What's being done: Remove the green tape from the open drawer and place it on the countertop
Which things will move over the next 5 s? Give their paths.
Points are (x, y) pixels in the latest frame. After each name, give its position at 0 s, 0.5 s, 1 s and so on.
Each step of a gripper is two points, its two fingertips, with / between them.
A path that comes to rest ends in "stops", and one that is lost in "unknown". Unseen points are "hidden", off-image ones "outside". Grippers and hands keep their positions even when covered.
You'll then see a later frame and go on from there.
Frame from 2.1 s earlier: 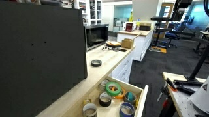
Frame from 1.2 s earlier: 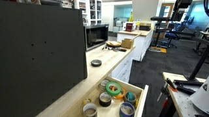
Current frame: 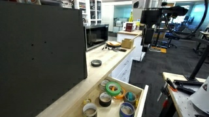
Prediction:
gripper: (142, 45)/(144, 51) (141, 48)/(142, 54) (135, 51)/(136, 58) (127, 60)/(127, 68) (126, 65)/(126, 72) (126, 65)/(126, 72) (126, 65)/(126, 72) (126, 67)/(126, 75) (122, 71)/(122, 80) (120, 78)/(120, 87) (119, 80)/(119, 89)

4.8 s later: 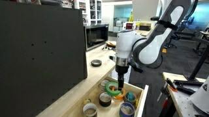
green tape roll: (113, 89) (113, 89) (113, 89) (113, 89) (113, 89) (113, 89) (114, 88) (115, 87) (116, 87) (116, 80) (115, 73)
gripper: (119, 80)/(120, 90) (119, 81)/(120, 91) (119, 88)/(120, 98) (117, 90)/(118, 100) (114, 88)/(116, 98) (115, 90)/(117, 99) (115, 92)/(116, 96) (115, 92)/(116, 95) (116, 91)/(117, 93) (117, 83)/(118, 85) (116, 76)/(116, 78)

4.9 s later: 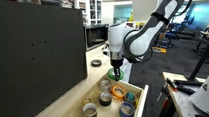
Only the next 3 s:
green tape roll: (116, 74) (112, 63) (108, 52) (105, 56) (103, 60) stops
gripper: (116, 78)/(117, 80) (111, 60)/(111, 61) (107, 55)/(107, 57) (104, 60)/(104, 61) (102, 59)/(102, 63) (102, 55)/(102, 60) (108, 54)/(108, 60)

